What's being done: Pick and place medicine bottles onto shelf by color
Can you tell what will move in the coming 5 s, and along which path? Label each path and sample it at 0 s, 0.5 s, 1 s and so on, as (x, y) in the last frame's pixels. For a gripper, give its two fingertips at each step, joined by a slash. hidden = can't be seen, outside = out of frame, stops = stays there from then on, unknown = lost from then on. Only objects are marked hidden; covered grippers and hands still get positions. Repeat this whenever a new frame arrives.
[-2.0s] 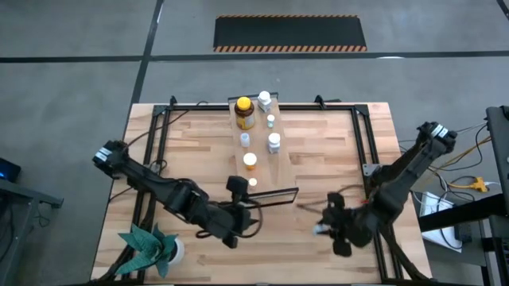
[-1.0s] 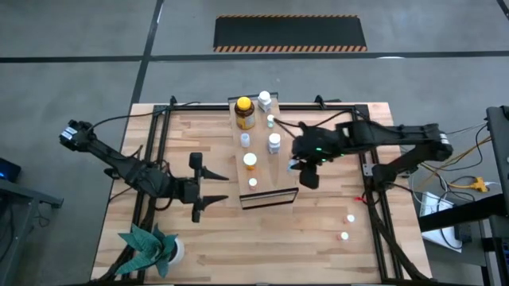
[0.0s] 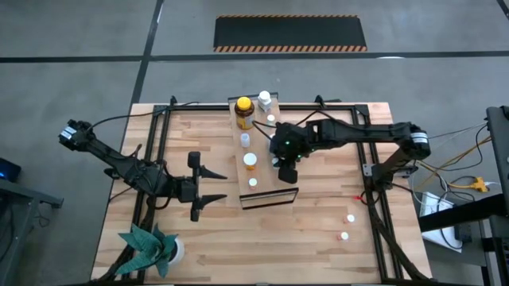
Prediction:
robot's left gripper: (227, 178)/(227, 194) (227, 178)/(227, 194) (227, 178)/(227, 194) (233, 174)/(233, 189) (245, 136)/(246, 137) (245, 119)/(245, 119) (243, 114)/(243, 114) (245, 145)/(245, 145) (243, 161)/(243, 161) stops
robot's right gripper: (274, 164)/(275, 159) (274, 164)/(275, 155) (275, 163)/(277, 151) (289, 182)/(289, 170) (299, 192)/(297, 184) (299, 192)/(298, 187) (300, 192)/(300, 188) (326, 217)/(326, 215) (345, 246)/(347, 245) (342, 239)/(353, 233) (339, 239)/(349, 234)

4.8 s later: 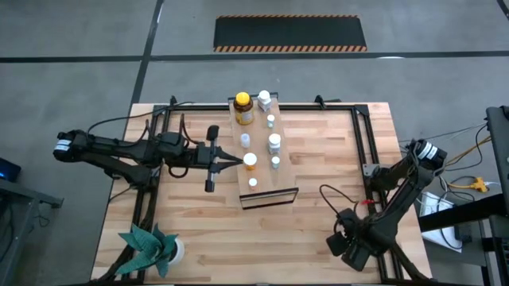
robot's left gripper: (243, 161)/(243, 161) (243, 161)/(243, 161) (243, 161)/(243, 161) (243, 161)/(243, 161) (242, 162)/(242, 162) (241, 160)/(241, 160) (241, 151)/(241, 151) stops
robot's right gripper: (341, 239)/(351, 233) (339, 239)/(348, 234) (341, 237)/(345, 235) (335, 236)/(339, 233) (321, 184)/(324, 179) (304, 129)/(306, 124) (290, 124)/(291, 120) (295, 139)/(296, 135) (289, 171)/(289, 166) (287, 174)/(287, 168) (286, 177)/(286, 170)

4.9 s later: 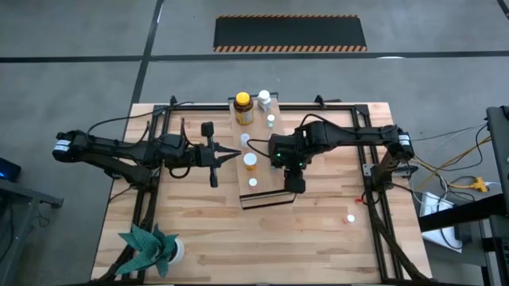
robot's left gripper: (241, 152)/(241, 152) (241, 152)/(241, 152) (241, 152)/(241, 152) (241, 153)/(241, 153) (248, 166)/(248, 166) (272, 182)/(272, 182) (283, 190)/(283, 190) (307, 210)/(307, 210) (320, 216)/(320, 216) (329, 225)/(329, 225) (317, 241)/(317, 241)
robot's right gripper: (287, 177)/(287, 170) (285, 176)/(285, 166) (298, 187)/(301, 177) (331, 212)/(338, 204) (313, 203)/(317, 193) (311, 200)/(313, 194) (307, 225)/(306, 222) (326, 214)/(326, 211) (332, 216)/(331, 212) (333, 215)/(331, 211) (336, 232)/(333, 225)

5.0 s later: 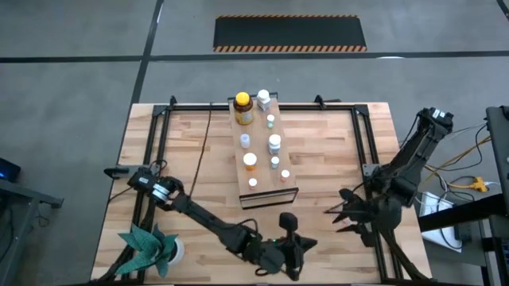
small pink bottle with white cap: hidden hidden hidden hidden hidden (301, 177) (276, 153) (264, 129) hidden (260, 130) (260, 130)
robot's left gripper: (317, 241)/(317, 241) (296, 246)/(296, 246) (294, 244)/(294, 244) (294, 243)/(294, 243) (279, 223)/(279, 226) (277, 183)/(278, 198) (271, 168)/(273, 183) (249, 157)/(251, 172) (241, 155)/(243, 170) stops
robot's right gripper: (336, 232)/(333, 225) (354, 226)/(353, 213) (350, 226)/(349, 215) (350, 226)/(349, 220) (334, 219)/(334, 213) (301, 183)/(301, 175) (283, 156)/(282, 149) (267, 121)/(267, 115) (262, 123)/(262, 117) (260, 128)/(260, 123) (260, 128)/(260, 123)

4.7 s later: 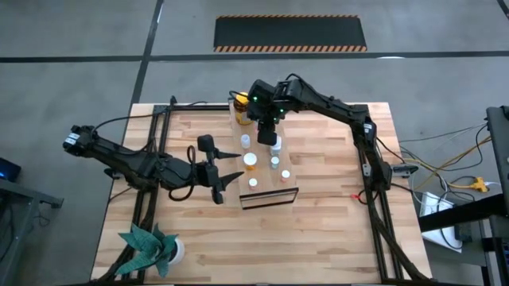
robot's left gripper: (241, 155)/(243, 170) (241, 155)/(243, 170) (241, 155)/(244, 170) (229, 160)/(231, 173) (201, 161)/(202, 166) (197, 166)/(197, 170) (196, 164)/(197, 168) (200, 168)/(200, 172) (201, 170)/(202, 173) stops
robot's right gripper: (260, 128)/(260, 123) (260, 129)/(260, 123) (260, 132)/(261, 123) (267, 135)/(267, 128) (294, 169)/(293, 166) (310, 178)/(309, 175) (326, 166)/(326, 163) (328, 149)/(329, 147) (320, 159)/(320, 156) (319, 163)/(319, 161) (319, 164)/(319, 162)

